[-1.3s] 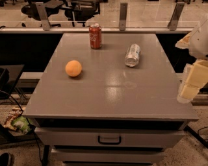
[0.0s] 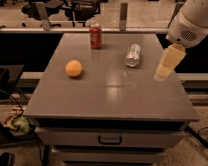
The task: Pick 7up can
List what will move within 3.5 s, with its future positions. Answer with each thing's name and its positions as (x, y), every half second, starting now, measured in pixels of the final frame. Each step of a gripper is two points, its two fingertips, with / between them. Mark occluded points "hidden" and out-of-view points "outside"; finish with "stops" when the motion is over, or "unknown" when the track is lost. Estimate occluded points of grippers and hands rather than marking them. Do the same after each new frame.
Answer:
robot gripper: (159, 79)/(167, 38) (146, 71)/(164, 40) (133, 63)/(162, 42) (124, 58)/(159, 44) (122, 58)/(156, 46) (121, 58)/(152, 48) (123, 58)/(147, 51) (124, 56)/(141, 50)

